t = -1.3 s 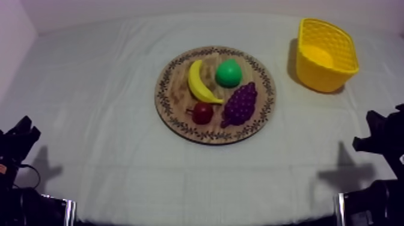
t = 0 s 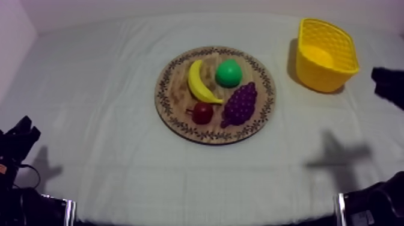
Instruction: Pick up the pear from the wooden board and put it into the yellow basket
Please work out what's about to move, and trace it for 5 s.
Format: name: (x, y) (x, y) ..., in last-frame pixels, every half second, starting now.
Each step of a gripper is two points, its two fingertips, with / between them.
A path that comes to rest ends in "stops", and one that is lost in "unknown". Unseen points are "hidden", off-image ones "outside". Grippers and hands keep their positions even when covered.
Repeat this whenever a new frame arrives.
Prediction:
green pear: (229, 73) (229, 73) (229, 73) (229, 73) (229, 73) (229, 73) (229, 73) (229, 74) (229, 75) (246, 63) (268, 49)
robot's right gripper: (372, 73)/(378, 72) (298, 34)/(304, 32) (242, 45)/(249, 43) (248, 37)/(250, 37) (252, 47)/(253, 47) (236, 49)/(277, 40) (230, 51)/(271, 41) (214, 73)/(251, 61) (212, 81)/(247, 71) (214, 79)/(240, 70) (231, 65)/(258, 56)

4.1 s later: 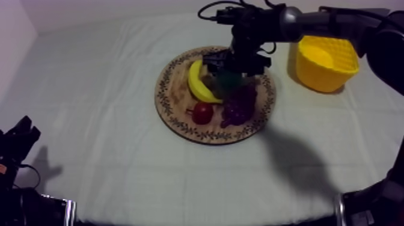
green pear: (229, 75) (250, 60) (272, 46) (295, 36) (320, 44) (323, 50) (326, 56) stops
robot's right gripper: (213, 79)/(247, 70) (215, 79)/(240, 70) (240, 55)/(268, 47) (283, 36)/(309, 31) (304, 45)/(330, 44) (306, 54)/(334, 54) (325, 54)/(332, 54) (360, 65)/(360, 66) (364, 96)/(364, 96) (363, 115)/(364, 115) (367, 117)/(368, 117)

